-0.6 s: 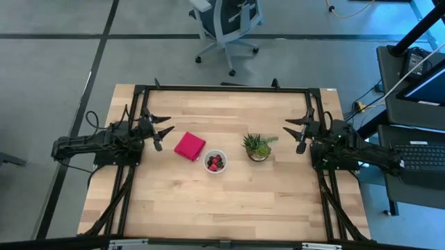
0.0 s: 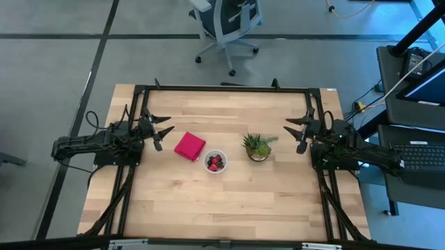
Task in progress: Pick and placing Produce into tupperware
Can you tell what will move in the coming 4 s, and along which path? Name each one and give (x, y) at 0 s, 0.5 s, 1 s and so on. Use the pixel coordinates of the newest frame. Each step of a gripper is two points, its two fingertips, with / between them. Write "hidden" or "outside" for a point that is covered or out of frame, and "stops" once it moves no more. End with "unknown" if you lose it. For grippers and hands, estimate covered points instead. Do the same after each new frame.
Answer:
robot's right gripper: (284, 126)/(286, 120) (280, 130)/(282, 124) stops

